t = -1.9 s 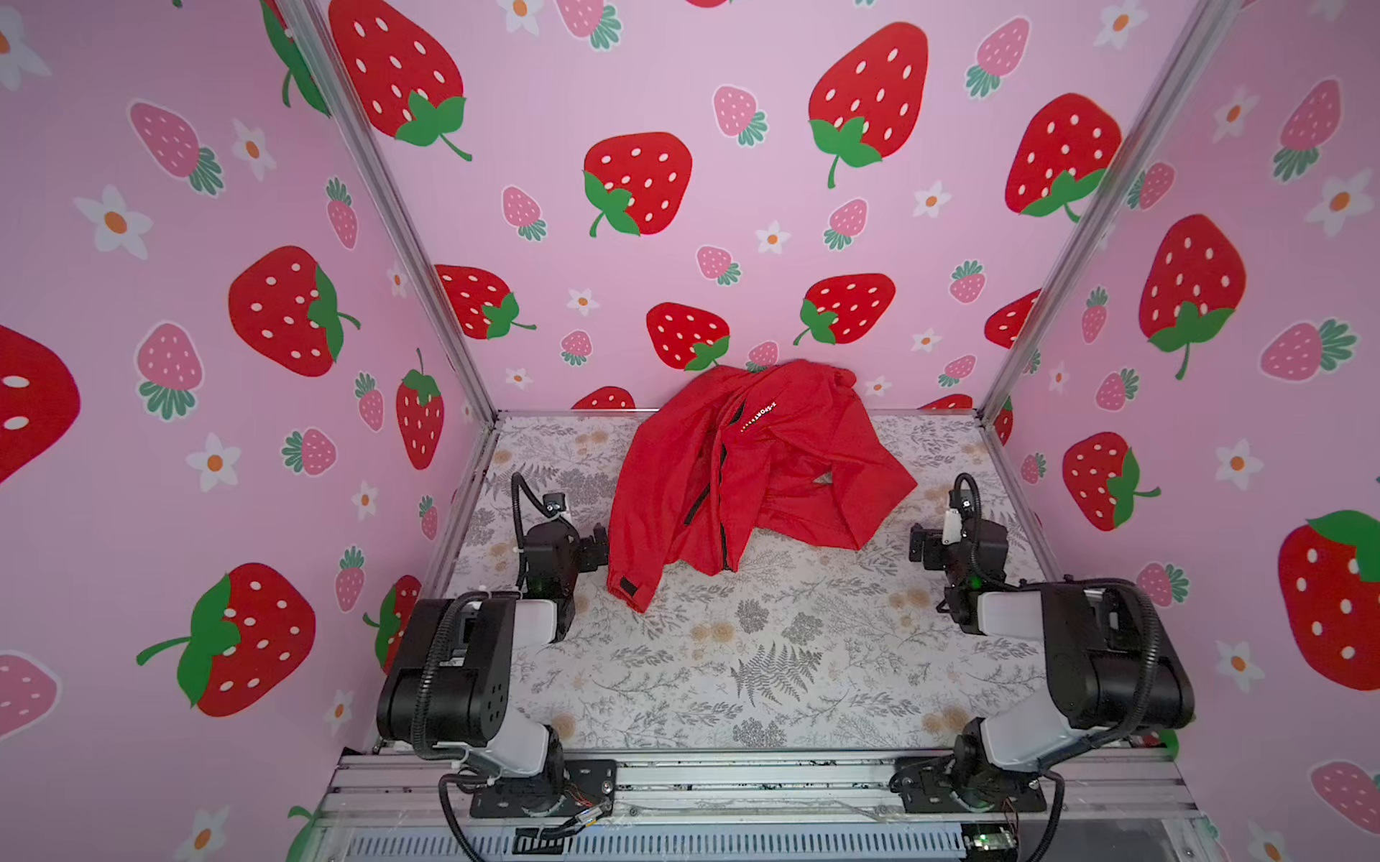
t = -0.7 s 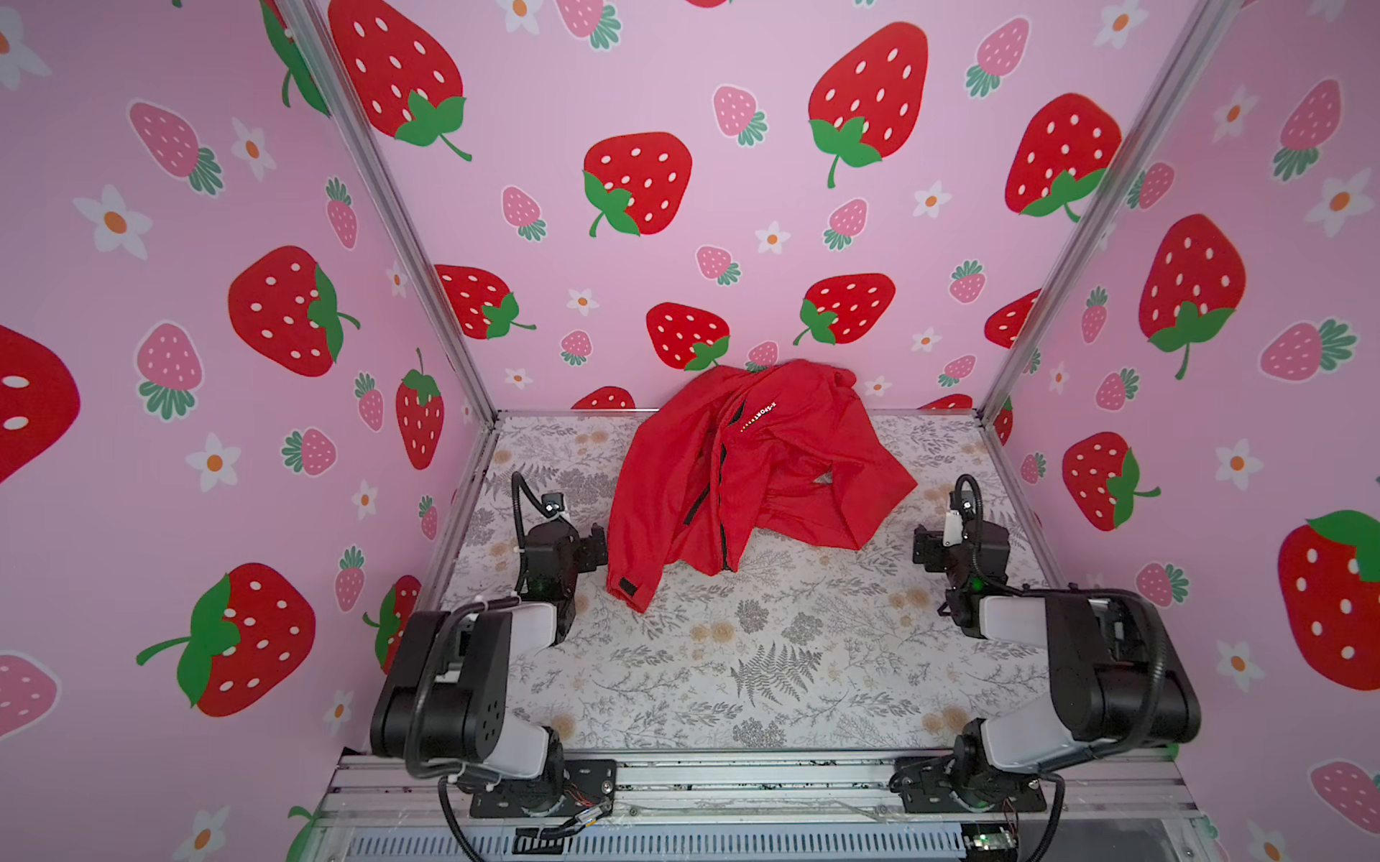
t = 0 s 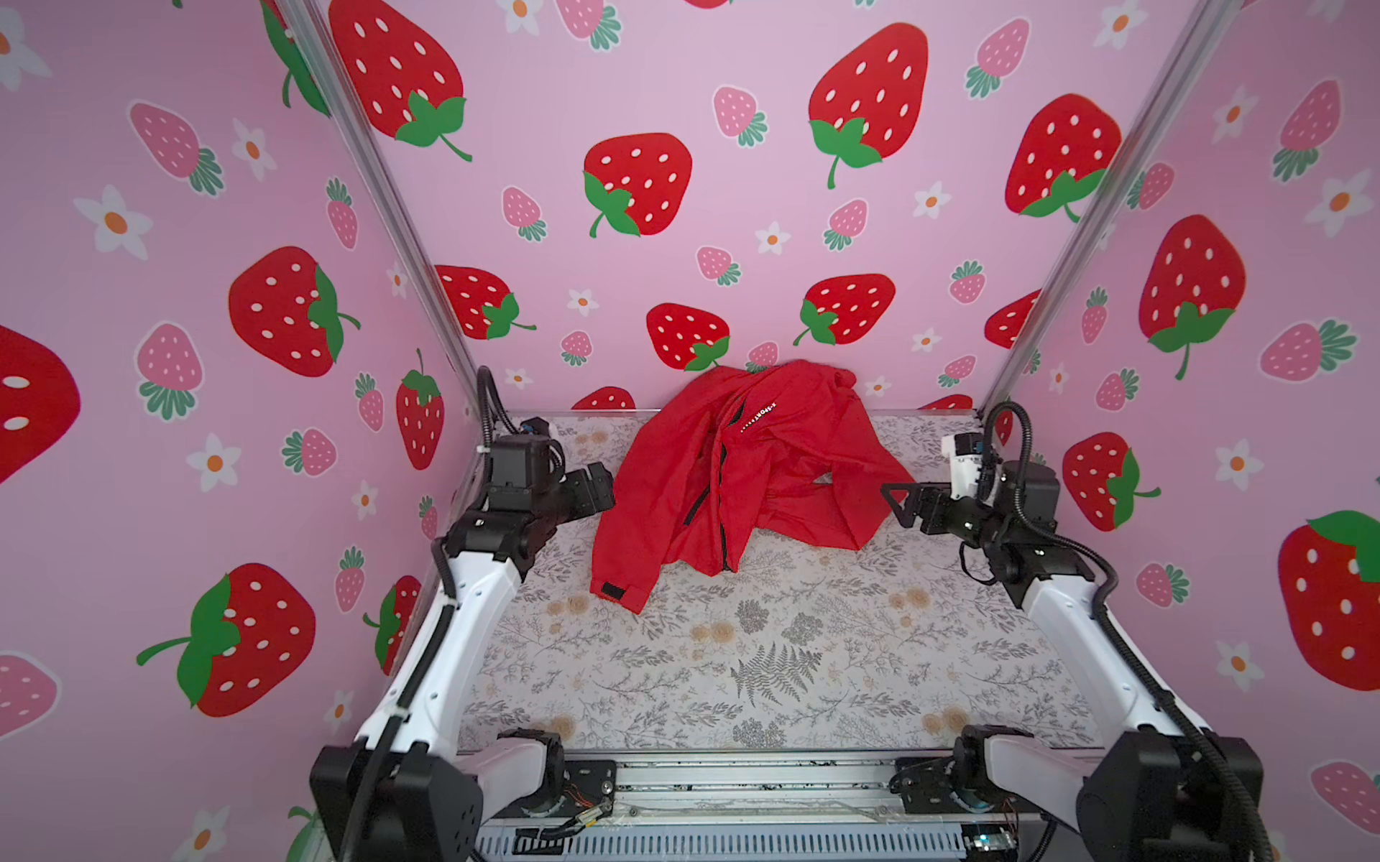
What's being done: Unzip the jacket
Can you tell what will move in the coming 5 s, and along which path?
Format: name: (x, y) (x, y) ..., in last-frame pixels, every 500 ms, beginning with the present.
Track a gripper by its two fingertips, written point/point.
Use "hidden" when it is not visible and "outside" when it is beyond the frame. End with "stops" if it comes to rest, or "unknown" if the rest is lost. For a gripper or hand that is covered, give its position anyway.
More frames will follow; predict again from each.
red jacket: (744, 461) (744, 461) (746, 458) (745, 455) (737, 459) (787, 533) (813, 558) (743, 515) (735, 515) (733, 515) (745, 508)
robot's left gripper: (561, 493)/(611, 479) (588, 577)/(627, 554) (617, 548)/(617, 548) (592, 516)/(592, 515) (549, 475)/(550, 475) (486, 400)/(486, 399) (468, 365)/(468, 365) (442, 417)/(475, 378) (588, 572)/(613, 547) (650, 581)/(667, 563) (701, 544)/(702, 544)
robot's right gripper: (884, 486)/(916, 489) (867, 500)/(890, 508) (873, 516)/(901, 533) (851, 530)/(875, 547) (881, 510)/(881, 510) (1025, 400)/(1025, 400) (987, 336)/(987, 336) (930, 364)/(982, 377) (883, 504)/(917, 514) (876, 519)/(902, 526) (821, 523)/(843, 523)

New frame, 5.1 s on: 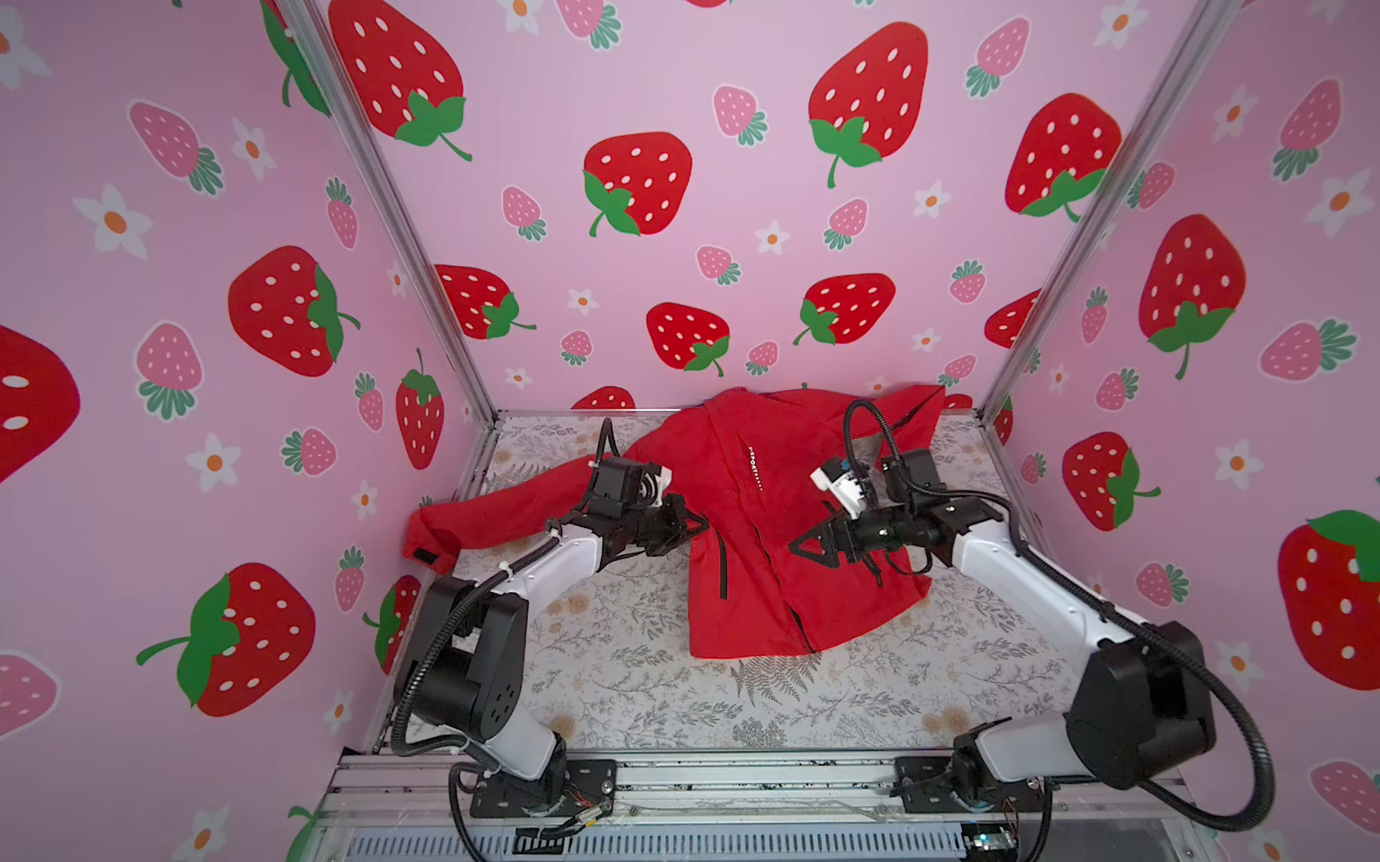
red jacket: (748, 506) (748, 505) (739, 516) (724, 535) (728, 535) (741, 532) (771, 531) (785, 530) (785, 530) (779, 528) (750, 524)
robot's left gripper: (707, 527)/(707, 527) (713, 514)/(713, 514) (685, 540)/(685, 540) (656, 590)/(656, 589) (655, 601)/(655, 601) (692, 615)/(700, 611) (630, 522)/(663, 509) (616, 474)/(644, 460) (631, 479)/(654, 466) (661, 483)/(665, 480) (650, 409)/(650, 409)
robot's right gripper: (794, 545)/(814, 536) (752, 594)/(775, 569) (785, 541)/(818, 534) (855, 534)/(886, 541) (870, 569)/(887, 572) (927, 523)/(927, 523) (860, 478)/(896, 479) (730, 584)/(757, 562) (706, 571)/(735, 548) (744, 558)/(775, 540) (802, 542)/(839, 537)

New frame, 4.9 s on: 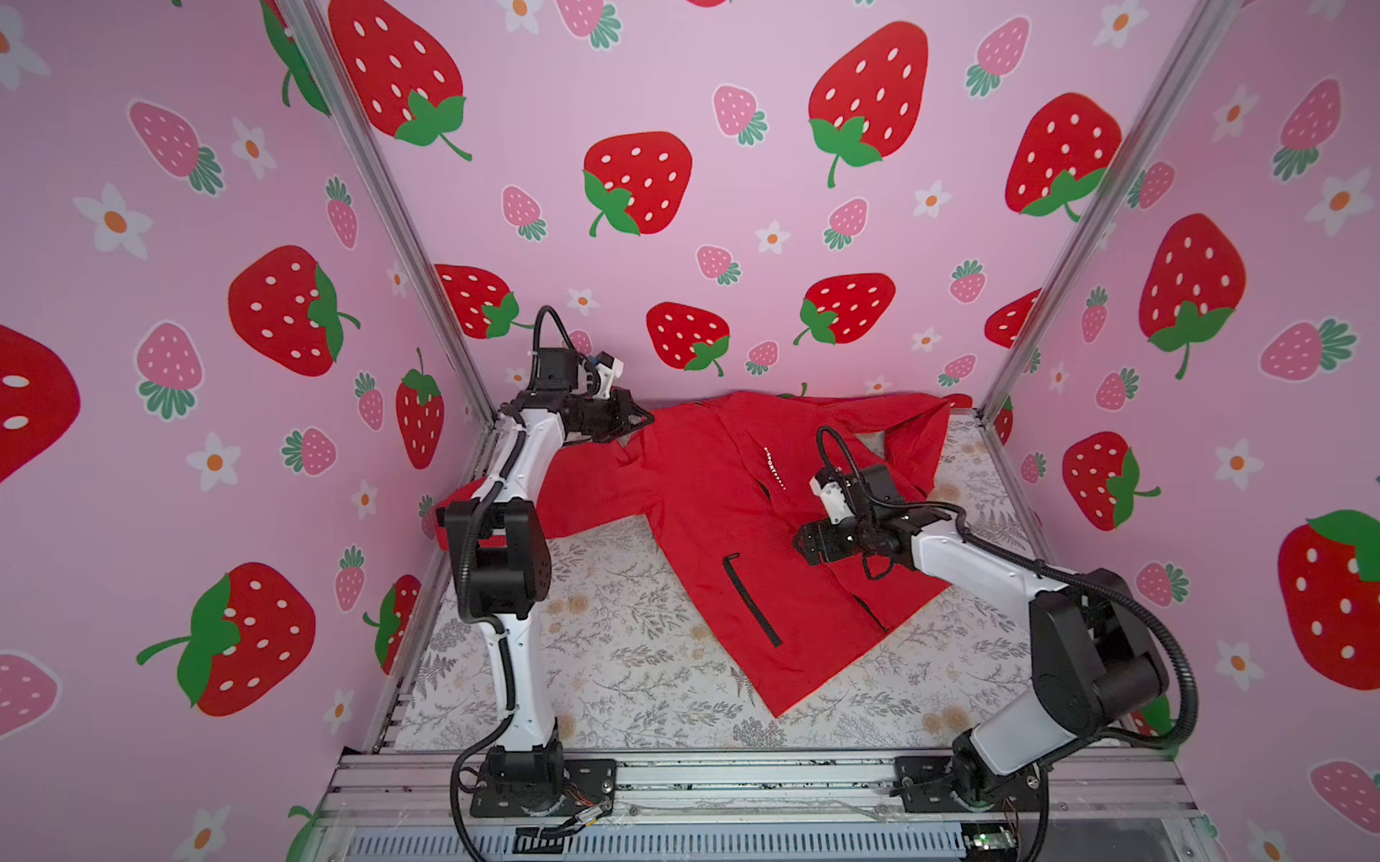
red jacket: (753, 519) (733, 552) (733, 552) (733, 552) (733, 552) (719, 550) (706, 551) (703, 552) (703, 552) (711, 551) (753, 540)
robot's left gripper: (653, 421)/(653, 421) (747, 489)/(757, 494) (628, 463)/(658, 458) (657, 486)/(678, 473) (678, 478)/(689, 470) (637, 421)/(638, 421) (628, 410)/(628, 410) (623, 414)/(623, 414) (623, 414)/(623, 414) (623, 414)/(623, 414) (616, 421)/(634, 424)
robot's right gripper: (794, 542)/(830, 535) (821, 529)/(857, 530) (800, 521)/(824, 524) (788, 516)/(808, 518) (798, 529)/(820, 532) (880, 549)/(905, 564) (878, 596)/(895, 611) (874, 569)/(881, 578) (871, 564)/(879, 574) (886, 559)/(886, 559) (971, 487)/(975, 490)

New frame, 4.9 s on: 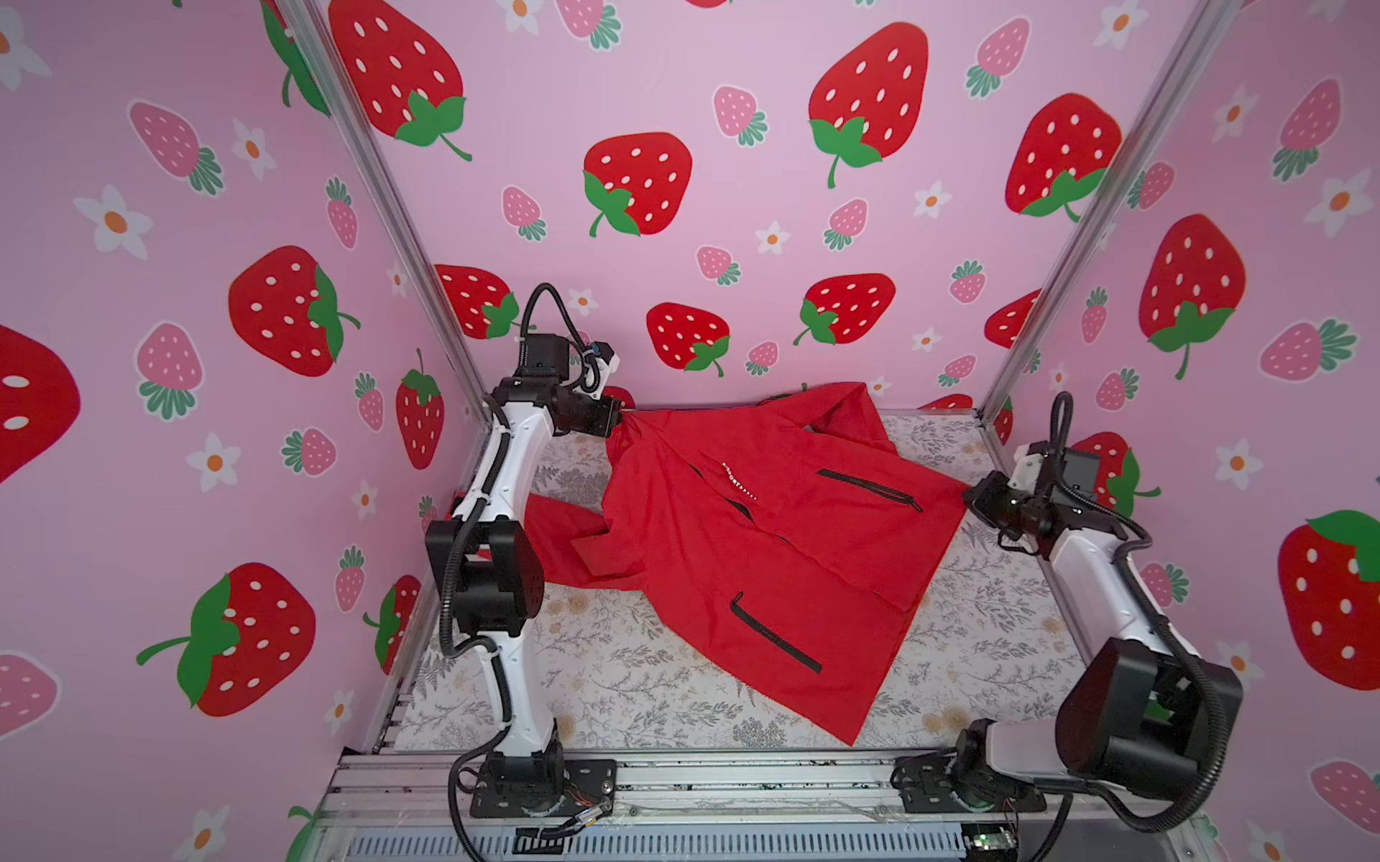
red jacket: (753, 539) (756, 544) (757, 545) (757, 548) (757, 550) (757, 550) (768, 550) (779, 562) stops
robot's left gripper: (621, 420)/(621, 420) (580, 451)/(608, 444) (603, 505)/(634, 489) (623, 524)/(624, 524) (623, 552)/(623, 552) (621, 549)/(621, 549) (631, 547)/(631, 547) (641, 571)/(641, 571) (584, 497)/(617, 474) (614, 498)/(645, 477) (638, 494)/(654, 486)
robot's right gripper: (963, 495)/(963, 495) (944, 485)/(984, 513) (903, 541)/(943, 563) (931, 550)/(958, 572) (948, 551)/(963, 564) (945, 537)/(955, 548) (968, 528)/(968, 528) (996, 515)/(996, 515) (966, 461)/(1002, 481) (795, 502)/(817, 496) (751, 505)/(772, 499)

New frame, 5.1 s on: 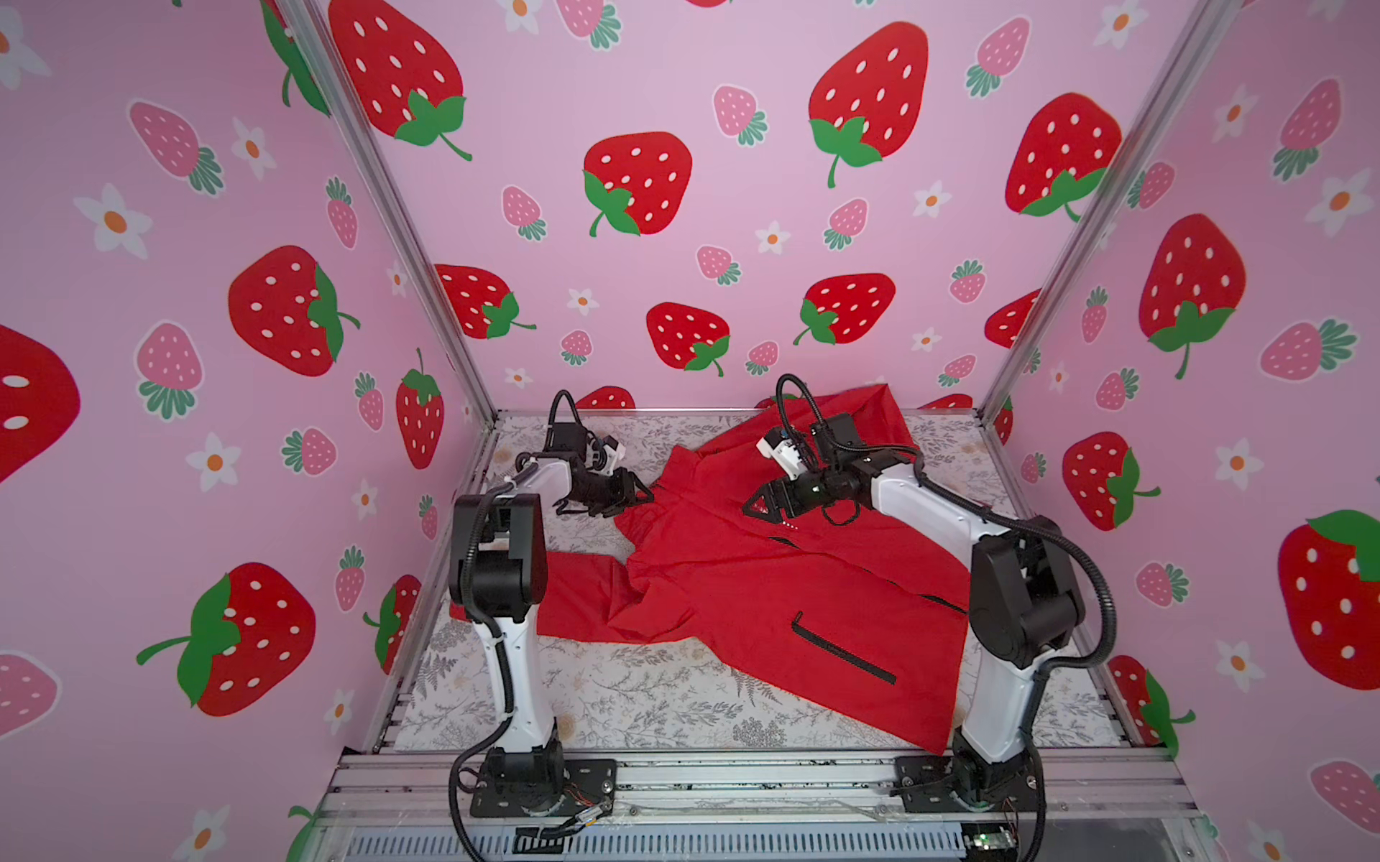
robot's left gripper: (641, 504)/(655, 497) (650, 516)/(650, 516) (650, 508)/(650, 508) (653, 508)/(653, 508) (657, 498)/(657, 498) (657, 499)/(657, 499) (633, 512)/(643, 510) (633, 471)/(654, 473) (632, 474)/(643, 484) (641, 476)/(647, 489) (651, 481)/(655, 495)
robot's right gripper: (744, 510)/(765, 504) (711, 511)/(730, 494) (675, 499)/(689, 482) (664, 487)/(675, 476) (662, 486)/(672, 477) (671, 480)/(671, 480) (678, 481)/(678, 481) stops

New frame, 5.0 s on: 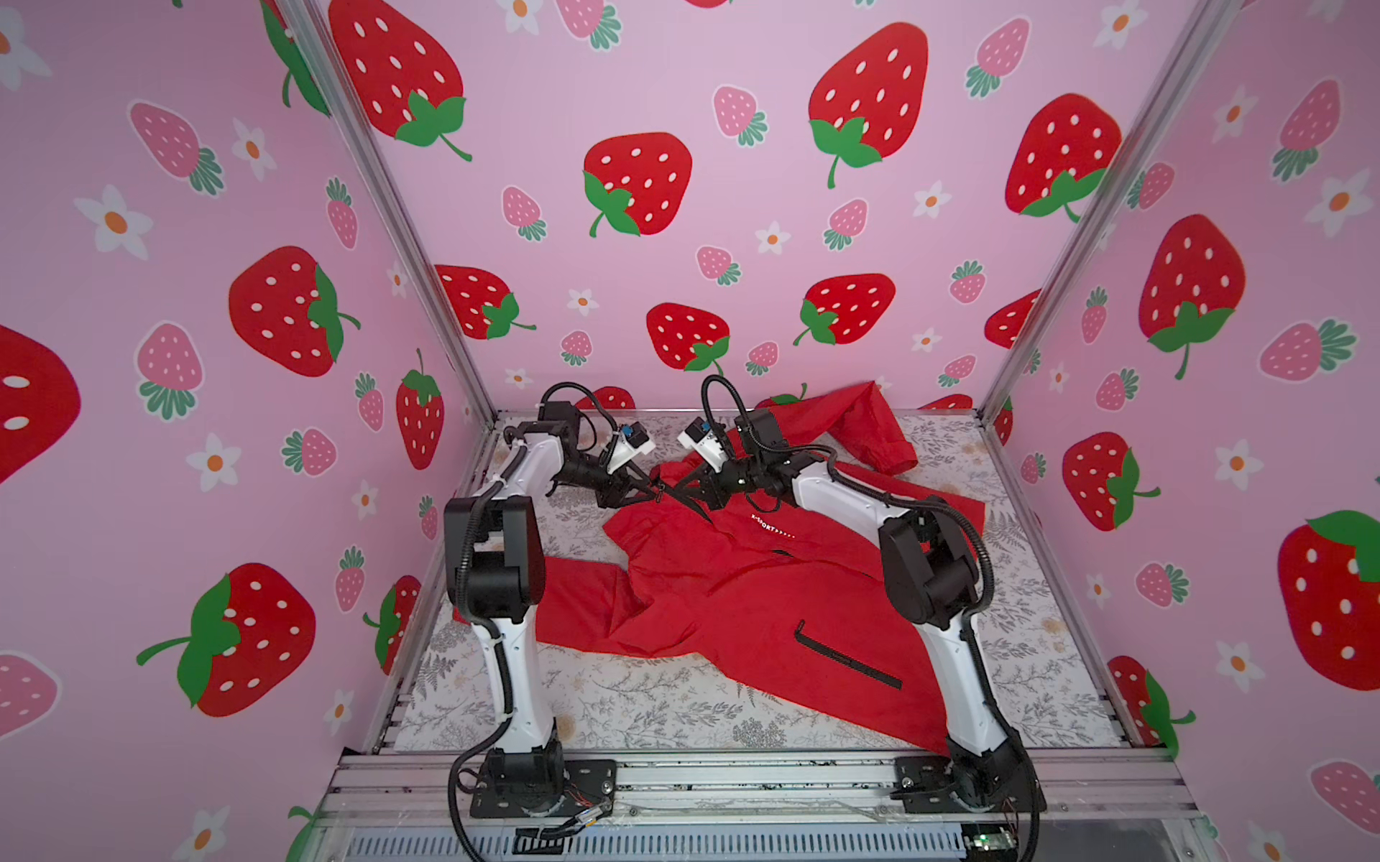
robot's left gripper: (651, 481)/(655, 495) (658, 485)/(660, 493) (663, 489)/(663, 490) (670, 485)/(670, 486) (675, 495)/(676, 496) stops
robot's right gripper: (675, 491)/(675, 490) (677, 487)/(677, 487) (680, 479)/(680, 479) (683, 474)/(683, 474) (689, 480)/(689, 479) (691, 475)/(691, 475) (688, 477)/(688, 477) (701, 475)/(708, 470) (675, 507)/(682, 504) (673, 502)/(681, 500) (673, 487)/(681, 484)

